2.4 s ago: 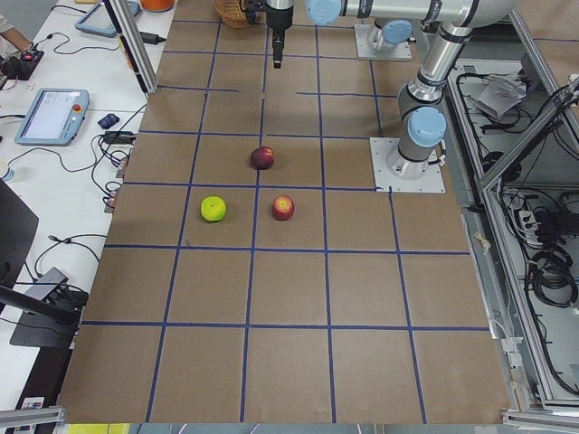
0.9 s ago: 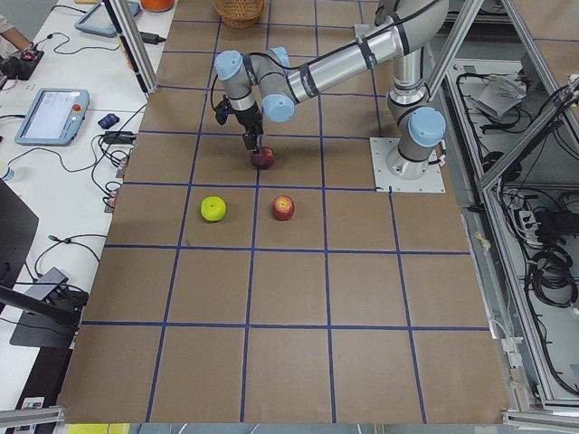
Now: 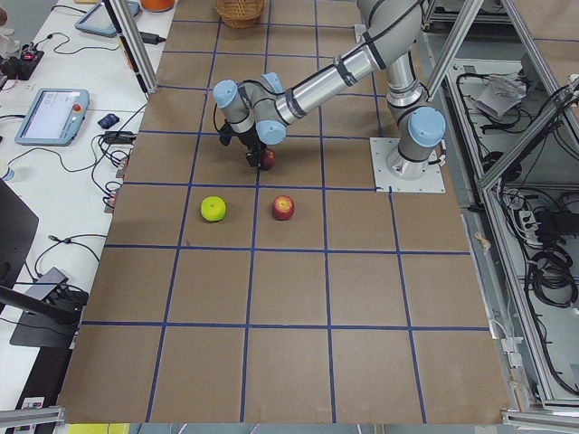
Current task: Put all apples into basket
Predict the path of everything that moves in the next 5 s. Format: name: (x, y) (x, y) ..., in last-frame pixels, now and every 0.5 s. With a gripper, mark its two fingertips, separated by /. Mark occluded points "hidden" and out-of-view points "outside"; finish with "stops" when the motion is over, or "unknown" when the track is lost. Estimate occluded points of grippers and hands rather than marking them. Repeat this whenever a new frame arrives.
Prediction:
dark red apple: (262, 158) (263, 135) (264, 111) (265, 95) (264, 90) hidden hidden hidden (263, 89) (263, 89) (261, 80)
robot's left gripper: (262, 168)/(266, 150) (262, 167)/(266, 151) (263, 130)/(262, 115) (267, 98)/(266, 84) (268, 95)/(268, 81) (259, 84)/(258, 68) (251, 99)/(251, 81) (260, 149)/(263, 128) (270, 192)/(276, 168) (281, 213)/(286, 190) (284, 220)/(288, 198)
robot's right gripper: outside outside outside outside outside outside (271, 10)/outside (262, 49)/(261, 37) (262, 77)/(262, 64) (262, 87)/(262, 74) (264, 93)/(264, 80)

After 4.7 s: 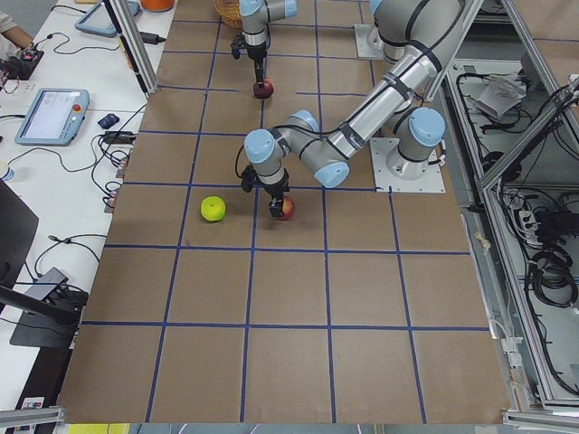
dark red apple: (263, 89) (259, 75) (255, 62) (251, 49) hidden hidden hidden hidden hidden hidden hidden
red-yellow apple: (283, 207) (279, 191) (274, 176) (270, 160) (258, 99) (257, 89) (260, 89) (261, 89) hidden hidden (261, 89)
robot's left gripper: (283, 217)/(288, 194) (283, 220)/(287, 200) (278, 206)/(282, 188) (271, 162)/(272, 146) (260, 109)/(260, 95) (257, 96)/(258, 83) (266, 96)/(267, 80) (259, 90)/(259, 72) (240, 114)/(241, 95) (222, 173)/(230, 152) (210, 208)/(220, 189)
robot's right gripper: (262, 89)/(262, 76) (265, 95)/(265, 82) (265, 95)/(265, 84) (249, 50)/(252, 40) (241, 2)/outside outside outside outside outside outside (242, 21)/(246, 9)

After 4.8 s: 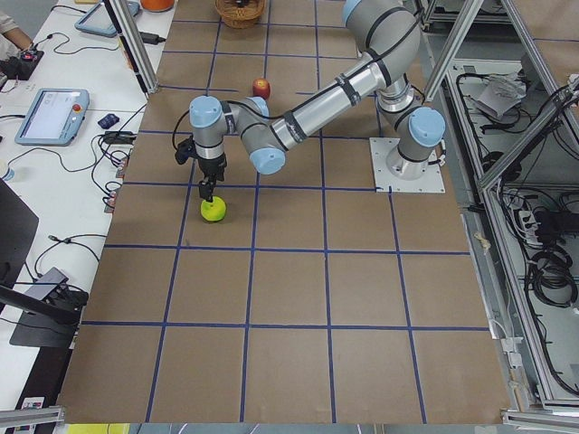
red-yellow apple: (261, 89) (261, 89) (261, 89) (261, 89) hidden hidden hidden hidden hidden (245, 4) (245, 4)
green apple: (213, 209) (212, 210) (210, 210) (214, 193) (222, 152) (241, 113) (260, 81) (265, 85) stops
robot's left gripper: (211, 200)/(221, 180) (210, 220)/(220, 200) (210, 224)/(218, 205) (205, 208)/(214, 190) (222, 161)/(229, 144) (244, 118)/(247, 103) (258, 93)/(260, 79) (267, 95)/(269, 81) (266, 87)/(268, 72) (275, 59)/(276, 44) (290, 60)/(291, 43)
robot's right gripper: (241, 6)/outside (245, 48)/(249, 37) (252, 79)/(258, 67) (258, 93)/(264, 80) (259, 100)/(264, 88) (250, 76)/(256, 65) (241, 13)/(247, 4) outside (243, 1)/outside (245, 4)/outside outside

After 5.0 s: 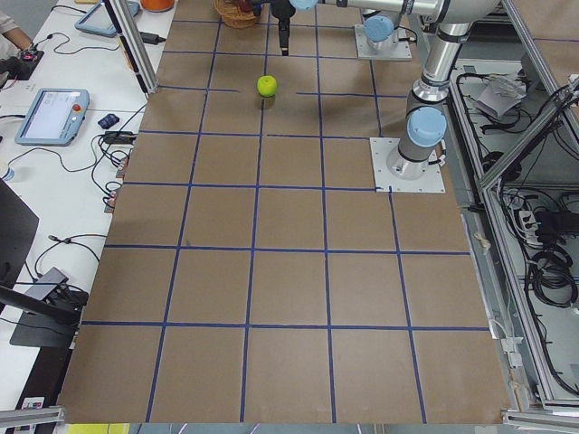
robot's left gripper: (289, 59)/(290, 42) (291, 74)/(294, 56) (287, 76)/(289, 58) stops
robot's right gripper: outside (247, 2)/outside (246, 38)/(250, 28) (250, 71)/(256, 59) (256, 87)/(262, 74) (259, 93)/(264, 79) (266, 96)/(271, 82) (261, 93)/(266, 80) (245, 49)/(252, 39) (242, 3)/outside (243, 5)/outside

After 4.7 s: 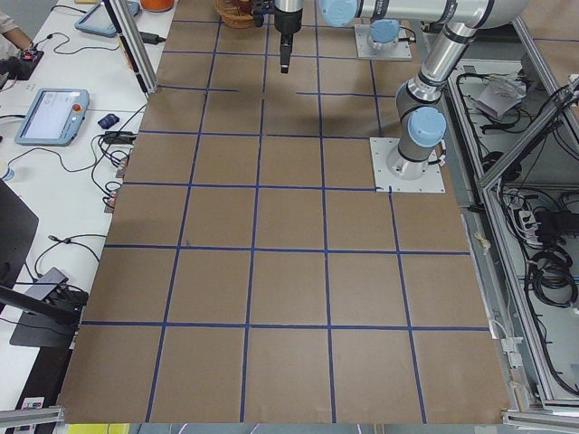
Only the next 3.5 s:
robot's right gripper: outside (241, 8)/outside (242, 14)/(245, 4) (243, 9)/outside outside outside outside outside

